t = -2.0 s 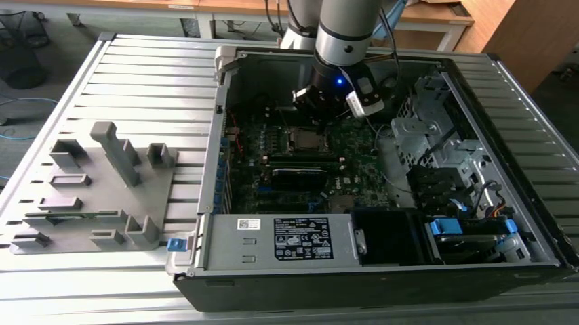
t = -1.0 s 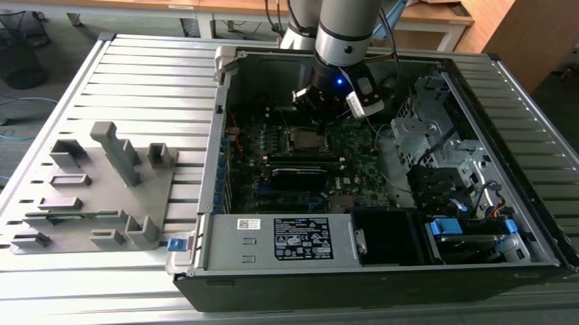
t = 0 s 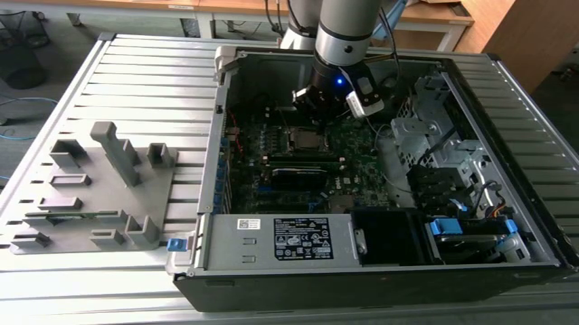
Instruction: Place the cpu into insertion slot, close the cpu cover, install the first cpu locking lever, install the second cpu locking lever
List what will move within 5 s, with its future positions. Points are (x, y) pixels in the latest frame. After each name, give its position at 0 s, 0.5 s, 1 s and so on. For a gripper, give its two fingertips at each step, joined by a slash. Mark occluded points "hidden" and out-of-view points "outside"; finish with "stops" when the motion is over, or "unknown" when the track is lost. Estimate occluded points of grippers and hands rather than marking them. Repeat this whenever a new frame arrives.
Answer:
gripper: (321, 133)/(321, 133) (319, 133)/(319, 133) (316, 133)/(316, 133) (311, 133)/(311, 133) (305, 134)/(305, 134) (304, 134)/(304, 134) (300, 134)/(300, 134) stops

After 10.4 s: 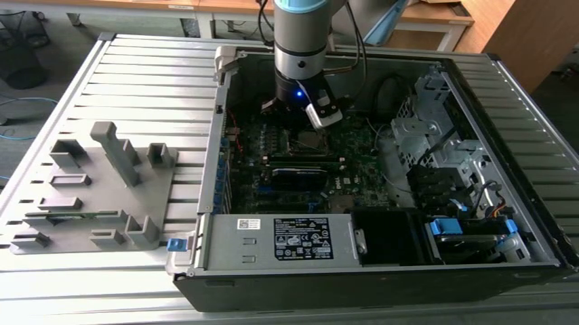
gripper: (295, 141)/(295, 141) (296, 138)/(296, 138) (296, 135)/(296, 135) (296, 133)/(296, 133) (297, 133)/(297, 133) (302, 133)/(302, 133) (308, 133)/(308, 133) stops

